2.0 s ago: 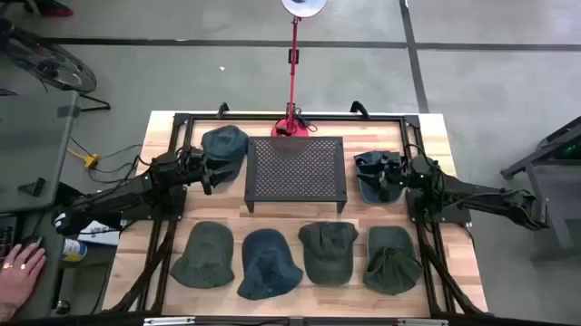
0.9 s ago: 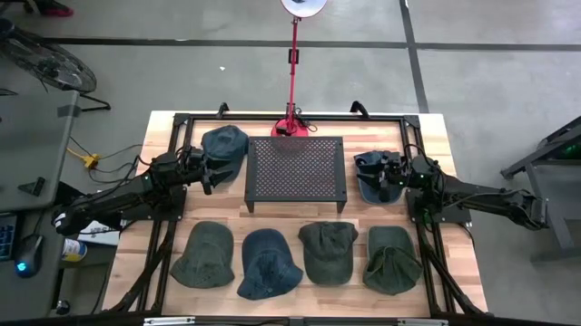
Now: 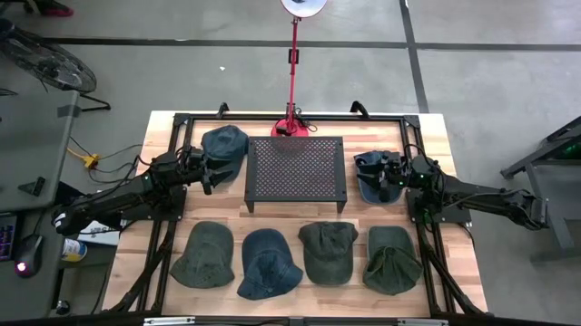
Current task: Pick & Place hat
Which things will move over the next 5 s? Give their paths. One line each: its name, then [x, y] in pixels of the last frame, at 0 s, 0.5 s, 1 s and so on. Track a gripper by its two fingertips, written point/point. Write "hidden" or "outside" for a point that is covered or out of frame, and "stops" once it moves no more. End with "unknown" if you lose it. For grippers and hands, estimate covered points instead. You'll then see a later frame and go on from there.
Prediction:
robot's right gripper: [356, 174]/[357, 166] [356, 174]/[357, 166] [356, 174]/[357, 166] [356, 172]/[357, 165] [358, 162]/[361, 154] [380, 150]/[390, 151] [388, 150]/[399, 154] [397, 154]/[408, 157] [398, 157]/[408, 160] [396, 159]/[407, 162] [401, 157]/[411, 161]

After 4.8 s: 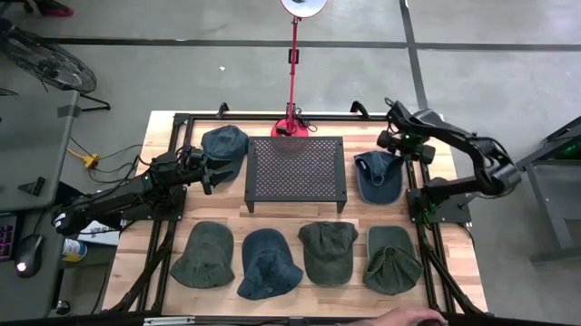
blue baseball cap: [379, 177] [379, 177] [379, 175] [379, 174] [377, 175] [378, 177] [385, 179] [389, 161] [388, 141] [386, 135] [383, 129]
robot's right gripper: [396, 154]/[407, 158] [396, 157]/[405, 163] [396, 148]/[405, 154] [391, 151]/[401, 156] [393, 156]/[398, 158] [395, 160]/[396, 160] [399, 159]/[399, 159] [403, 145]/[404, 145] [409, 127]/[409, 126] [411, 117]/[412, 117] [400, 113]/[400, 112]

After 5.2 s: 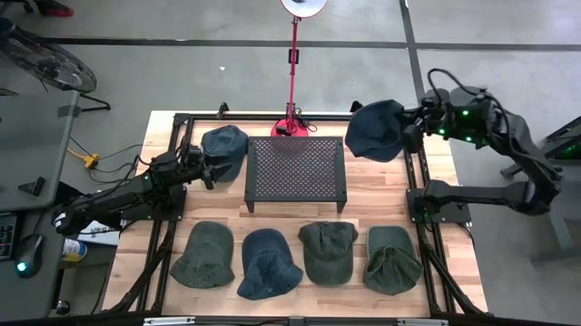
blue baseball cap: [377, 131] [341, 148] [318, 183] [326, 209] [339, 223] [344, 229] [347, 232] [350, 234] [348, 229] [348, 218] [349, 208]
robot's left gripper: [229, 157]/[232, 165] [225, 144]/[224, 155] [251, 145]/[244, 158] [276, 152]/[263, 164] [297, 173]/[279, 185] [312, 195]/[293, 205] [312, 201]/[292, 211] [325, 187]/[310, 201] [327, 192]/[313, 206] [328, 201]/[317, 211] [320, 208]/[319, 209]
robot's right gripper: [392, 115]/[392, 115] [353, 129]/[353, 129] [328, 157]/[327, 157] [340, 177]/[339, 177] [350, 189]/[349, 189] [357, 200]/[357, 200] [360, 203]/[359, 203] [363, 206]/[363, 206] [362, 202]/[361, 202] [356, 189]/[355, 188] [355, 189]/[353, 188]

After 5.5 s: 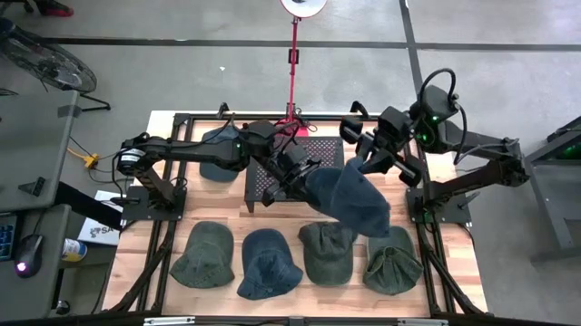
blue baseball cap: [350, 197] [352, 192] [358, 180] [364, 152] [361, 112] [360, 76] [352, 68] [342, 60] [344, 63] [347, 65] [350, 64]
robot's left gripper: [320, 207]/[319, 208] [322, 203]/[322, 203] [325, 187]/[325, 187] [337, 159]/[337, 159] [339, 123]/[339, 123] [336, 105]/[336, 106] [325, 101]/[325, 101] [319, 96]/[319, 97] [320, 99]/[320, 99] [324, 100]/[323, 103] [342, 120]/[340, 131]
robot's right gripper: [353, 171]/[350, 169] [356, 172]/[345, 163] [383, 163]/[370, 150] [397, 149]/[392, 136] [399, 138]/[400, 126] [382, 126]/[383, 115] [349, 117]/[347, 102] [345, 108]/[340, 92] [341, 109]/[338, 98] [340, 110]/[340, 109] [344, 108]/[344, 107]

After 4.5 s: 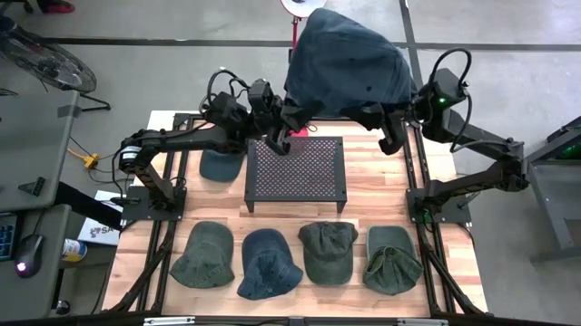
blue baseball cap: [347, 65] [350, 64] [358, 92] [354, 130] [350, 143] [347, 149] [343, 155] [341, 157] [340, 156] [308, 163] [291, 163]
robot's left gripper: [324, 100]/[323, 103] [342, 120]/[340, 131] [315, 129]/[317, 142] [300, 118]/[302, 131] [313, 119]/[315, 133] [318, 136]/[317, 150] [317, 134]/[317, 148] [321, 135]/[321, 147] [319, 141]/[319, 143] [299, 139]/[299, 141] [274, 145]/[275, 147]
robot's right gripper: [340, 110]/[340, 109] [344, 108]/[344, 107] [361, 130]/[361, 129] [370, 158]/[370, 158] [368, 171]/[368, 171] [363, 175]/[363, 175] [362, 175]/[361, 175] [361, 175]/[361, 175] [361, 175]/[361, 174] [362, 172]/[362, 167] [362, 167]/[363, 161]

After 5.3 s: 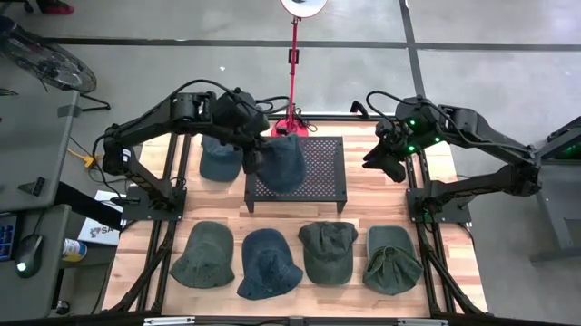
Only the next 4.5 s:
blue baseball cap: [281, 163] [284, 171] [273, 176] [265, 181] [267, 180] [268, 170] [272, 168] [274, 167] stops
robot's left gripper: [270, 149]/[271, 150] [270, 166]/[271, 168] [262, 166]/[262, 167] [256, 165]/[257, 167] [271, 152]/[271, 154] [268, 138]/[268, 140] [277, 136]/[277, 138] [282, 142]/[281, 144] [281, 145]/[280, 147] [285, 132]/[281, 144]

